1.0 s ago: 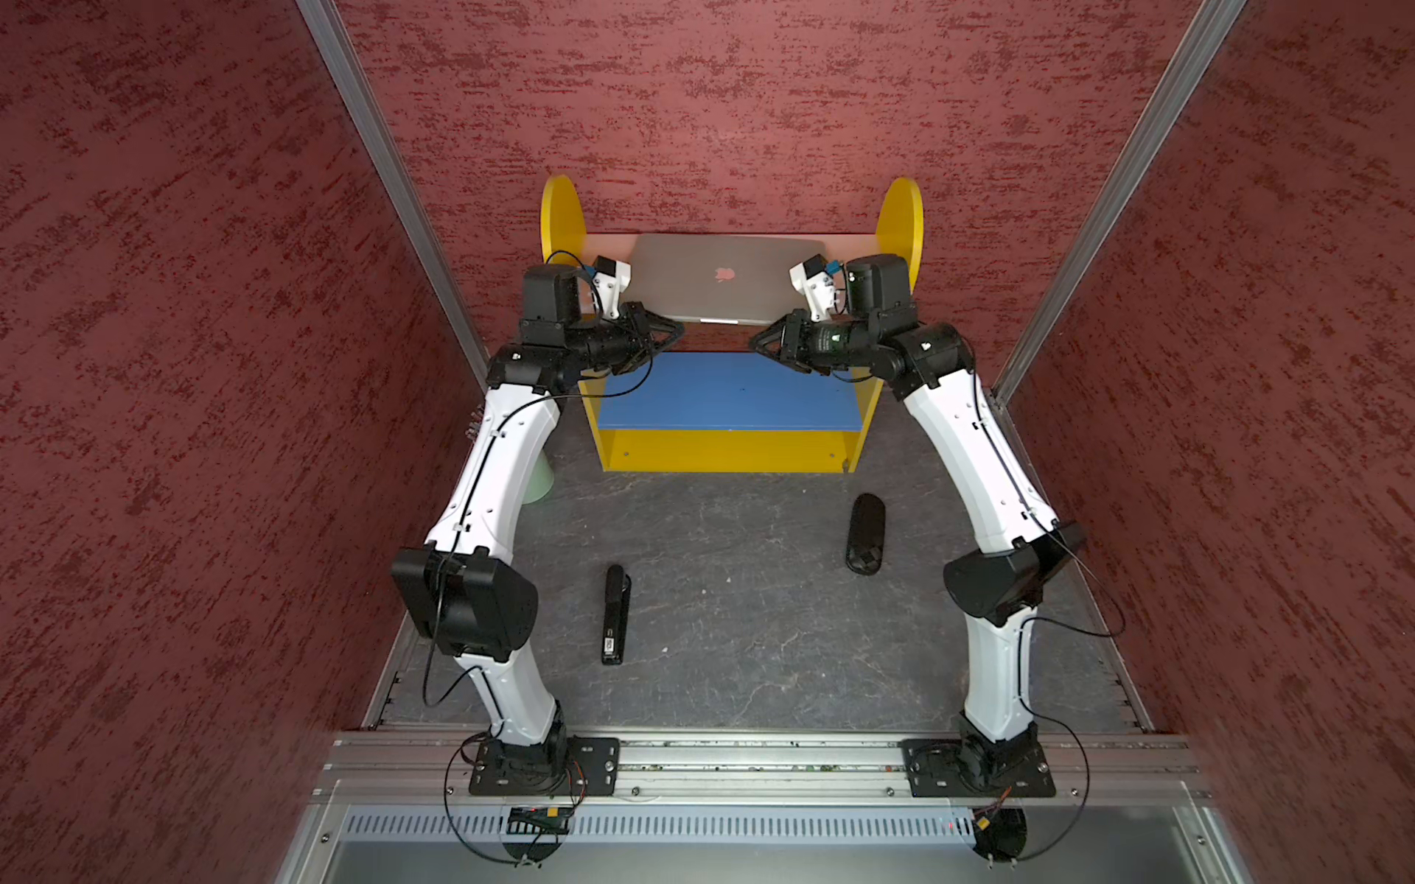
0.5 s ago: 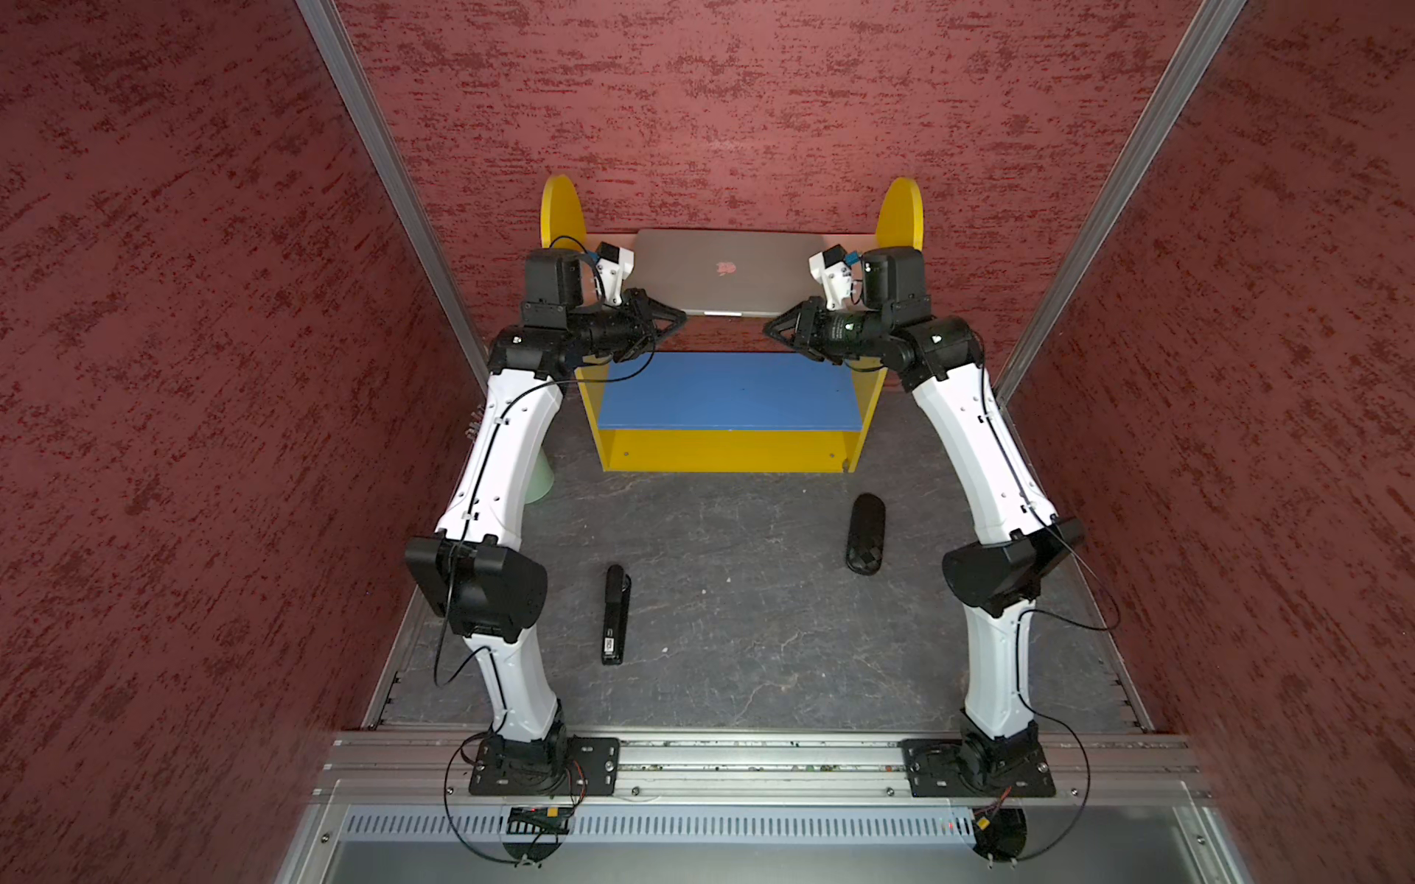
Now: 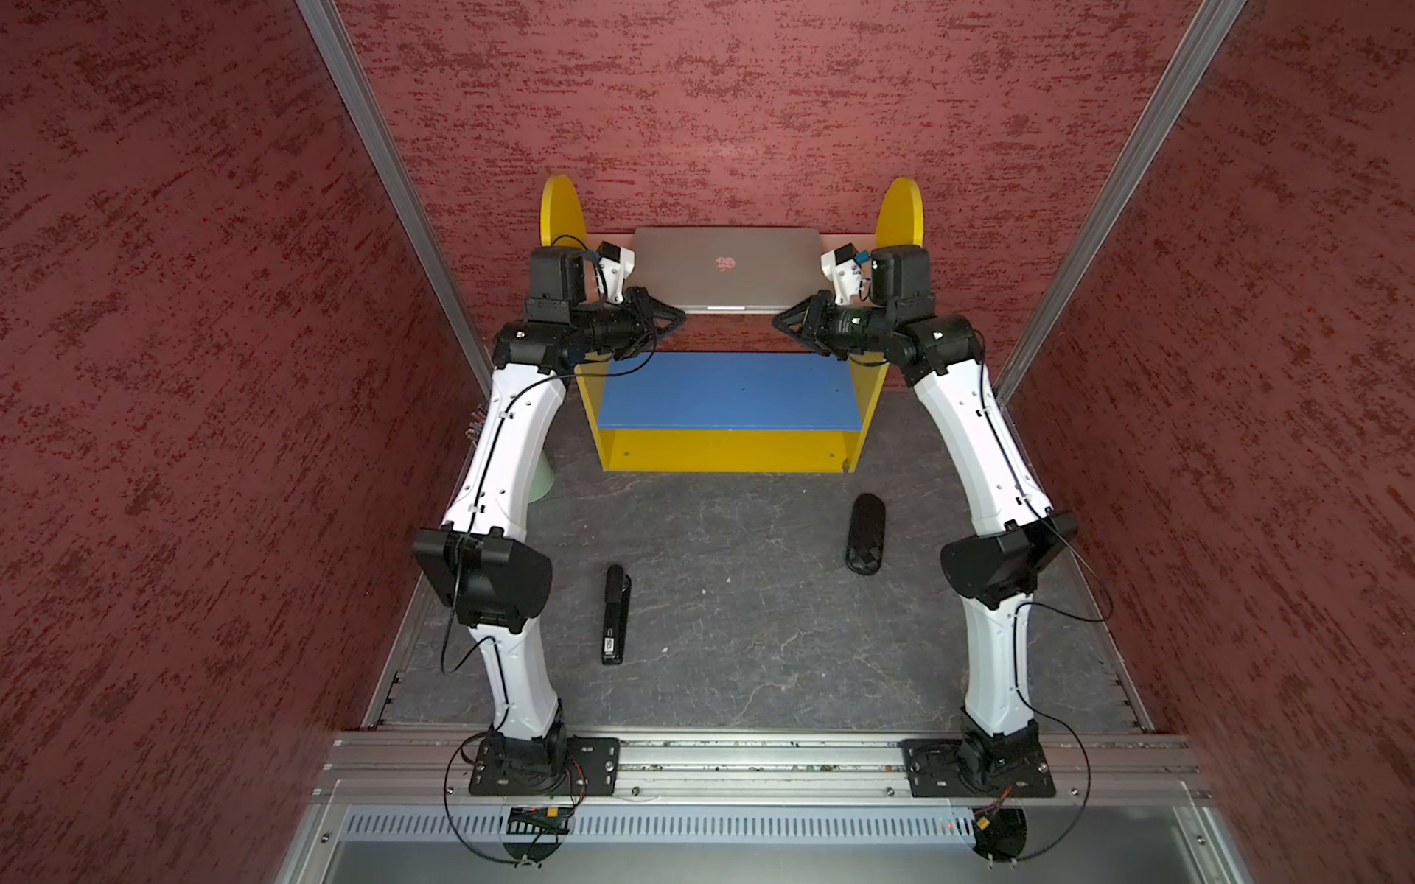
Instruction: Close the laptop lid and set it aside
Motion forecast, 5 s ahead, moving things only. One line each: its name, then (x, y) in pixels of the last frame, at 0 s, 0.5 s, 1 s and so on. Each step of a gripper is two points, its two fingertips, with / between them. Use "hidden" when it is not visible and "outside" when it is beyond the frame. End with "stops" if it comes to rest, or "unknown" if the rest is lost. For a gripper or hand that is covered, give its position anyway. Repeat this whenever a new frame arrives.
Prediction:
robot's left gripper: (680, 318)/(683, 315) (679, 313)/(682, 311) (678, 314)/(683, 309) (658, 331)/(668, 324) (594, 362)/(614, 348) (566, 421)/(603, 401) (534, 487)/(585, 473) (527, 503)/(580, 491) (543, 506)/(594, 499) (551, 493)/(601, 490) (554, 492)/(605, 490)
robot's right gripper: (781, 317)/(788, 322) (786, 312)/(792, 317) (785, 312)/(794, 321) (797, 329)/(814, 341) (816, 365)/(848, 374) (861, 411)/(907, 412) (905, 472)/(960, 484) (933, 488)/(990, 505) (911, 494)/(965, 502) stops

